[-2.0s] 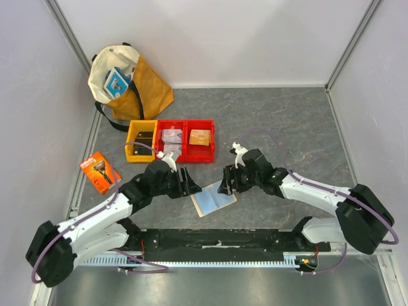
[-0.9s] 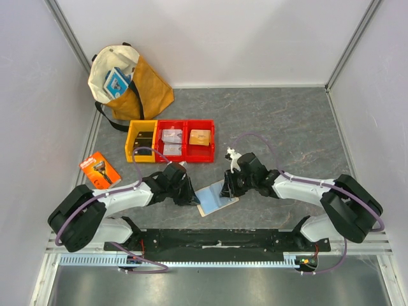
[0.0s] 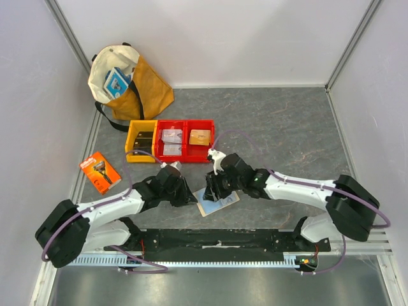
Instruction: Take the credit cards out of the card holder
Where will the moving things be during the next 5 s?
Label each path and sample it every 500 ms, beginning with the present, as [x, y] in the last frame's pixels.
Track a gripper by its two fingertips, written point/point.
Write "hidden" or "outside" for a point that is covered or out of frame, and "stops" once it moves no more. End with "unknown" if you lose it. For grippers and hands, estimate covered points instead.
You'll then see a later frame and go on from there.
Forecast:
silver credit card with black stripe: [225, 194] [225, 194] [226, 193] [226, 193] [226, 193] [224, 193] [218, 197] [211, 203] stops
robot's left gripper: [194, 202]/[197, 201] [205, 193]/[207, 192] [202, 201]/[204, 200] [202, 202]/[204, 201] [202, 202]/[205, 202] [203, 203]/[205, 202] [204, 203]/[206, 203] [200, 205]/[203, 204] [194, 201]/[197, 201] [201, 202]/[201, 202] [202, 203]/[202, 203]
robot's right gripper: [204, 197]/[211, 193] [224, 187]/[232, 184] [226, 192]/[232, 190] [226, 192]/[232, 190] [226, 192]/[232, 190] [223, 193]/[226, 192] [214, 198]/[217, 197] [206, 203]/[210, 200] [213, 194]/[217, 193] [215, 199]/[218, 198] [216, 199]/[216, 199]

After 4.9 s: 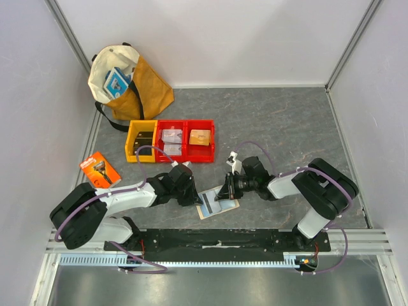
silver credit card with black stripe: [210, 202] [212, 202] [213, 202] [219, 197] [233, 183] [237, 166] hidden hidden [199, 157] [184, 147] [172, 130]
robot's left gripper: [202, 203]/[202, 203] [202, 203]/[202, 203] [202, 203]/[202, 203] [202, 203]/[202, 203] [200, 203]/[203, 202] [203, 177]/[216, 172] [209, 167]/[220, 161] [217, 165]/[223, 161] [216, 162]/[216, 162] [169, 142]/[169, 142] [165, 122]/[165, 122]
robot's right gripper: [215, 200]/[216, 199] [219, 197]/[219, 197] [217, 198]/[218, 199] [221, 196]/[221, 196] [236, 180]/[236, 180] [240, 165]/[240, 165] [229, 171]/[229, 171] [225, 174]/[225, 174] [222, 177]/[227, 170] [219, 179]/[235, 164] [219, 186]/[234, 172]

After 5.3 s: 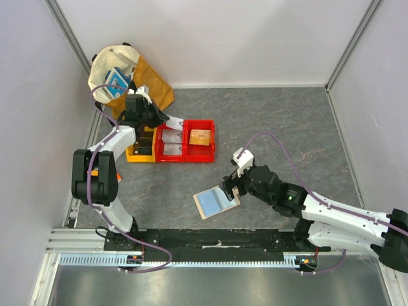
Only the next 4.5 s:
beige card holder with blue sleeves: [217, 200] [217, 200] [217, 200] [217, 200] [217, 200] [216, 201] [215, 195] [218, 182] stops
silver credit card with black stripe: [174, 123] [173, 130] hidden hidden hidden [174, 135] stops
robot's left gripper: [169, 118]/[169, 118] [170, 124]/[170, 124] [171, 124]/[171, 124] [167, 127]/[176, 122] [174, 122]/[185, 119] [165, 165]/[176, 165] [128, 163]/[138, 160] [119, 164]/[136, 159] [104, 170]/[123, 162] [103, 171]/[121, 162]
robot's right gripper: [220, 184]/[236, 170] [221, 184]/[237, 170] [222, 184]/[238, 170] [222, 185]/[238, 171] [218, 192]/[233, 181] [214, 202]/[223, 194] [205, 200]/[215, 194] [212, 174]/[230, 169] [284, 135]/[307, 139] [318, 149]/[343, 157]

